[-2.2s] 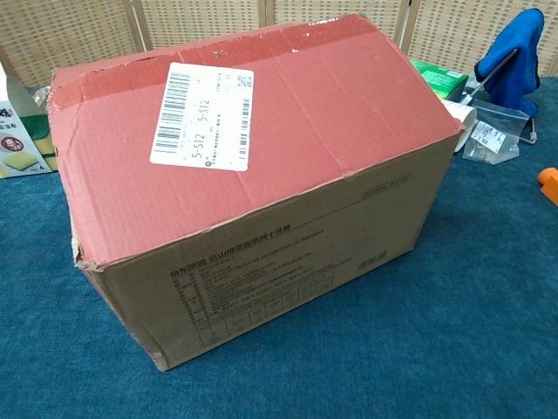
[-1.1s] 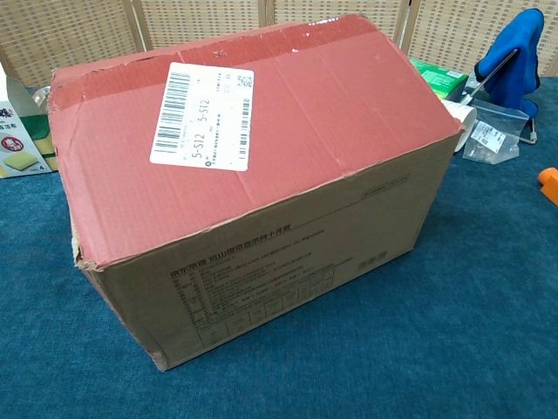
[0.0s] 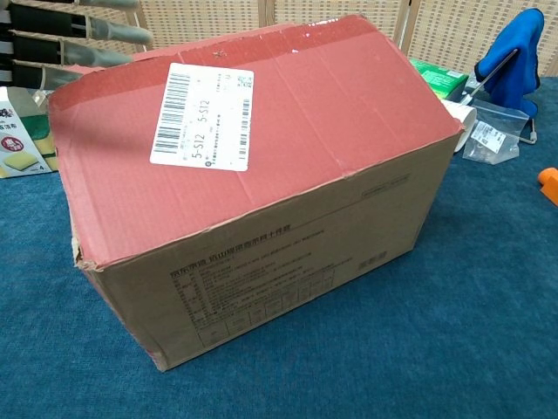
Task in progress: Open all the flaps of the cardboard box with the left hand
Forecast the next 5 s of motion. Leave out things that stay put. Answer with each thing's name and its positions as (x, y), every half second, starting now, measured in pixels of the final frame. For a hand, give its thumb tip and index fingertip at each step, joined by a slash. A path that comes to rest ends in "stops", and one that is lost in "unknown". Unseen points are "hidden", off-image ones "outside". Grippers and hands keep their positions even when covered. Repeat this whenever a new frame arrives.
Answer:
red and brown cardboard box: (251, 179) (248, 170) (244, 160) (243, 155) (250, 161) (266, 201) (280, 225) (279, 225) (279, 224) (276, 218) (273, 212)
five-fingered robot hand: (57, 0)/(138, 1) (68, 0)/(153, 0) (78, 0)/(166, 0) outside outside (169, 0)/(284, 3) (126, 33)/(240, 19) (96, 99)/(204, 45) (103, 126)/(187, 51) (93, 100)/(172, 26) outside

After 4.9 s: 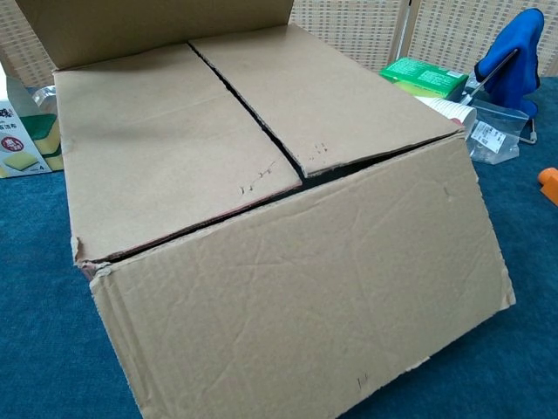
five-fingered robot hand: outside outside outside (38, 54)/(73, 3) (101, 100)/(149, 28) (120, 132)/(174, 76) (143, 155)/(194, 104) (170, 161)/(221, 111) (187, 148)/(236, 88) (215, 107)/(266, 32) (269, 85)/(317, 1)

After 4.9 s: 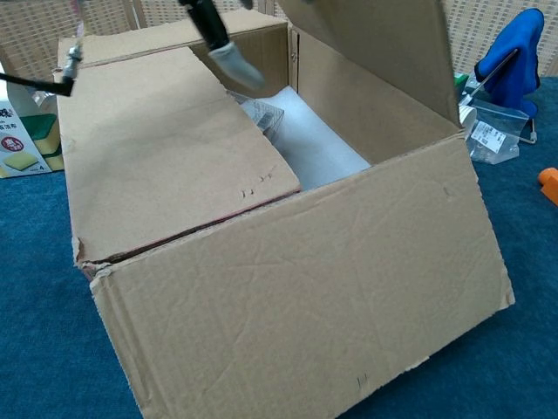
red and brown cardboard box: (281, 211) (285, 208) (289, 208) (282, 215) (281, 216) (281, 216) (281, 216) (281, 216) (281, 216) (279, 217) (271, 219)
five-fingered robot hand: (262, 86)/(310, 1) (319, 85)/(361, 3) (338, 84)/(371, 6) (330, 75)/(361, 1) (265, 75)/(306, 12) (237, 96)/(270, 47) (252, 105)/(254, 76) (295, 75)/(272, 57) (288, 107)/(261, 88) (275, 129)/(246, 109) (262, 120)/(233, 99)

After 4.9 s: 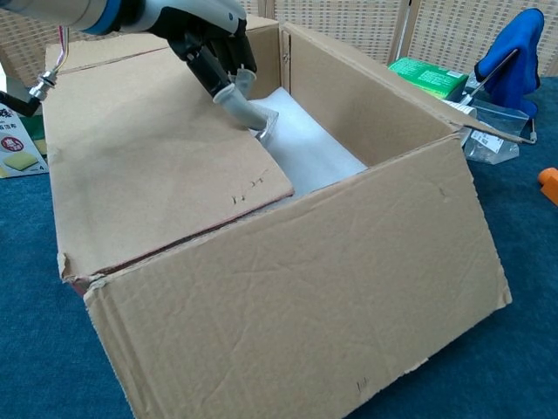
red and brown cardboard box: (272, 219) (268, 218) (262, 214) (262, 213) (262, 213) (262, 214) (258, 214) (255, 216) stops
five-fingered robot hand: (264, 127)/(235, 105) (248, 88)/(221, 70) (223, 47)/(199, 31) outside outside outside outside outside outside outside outside

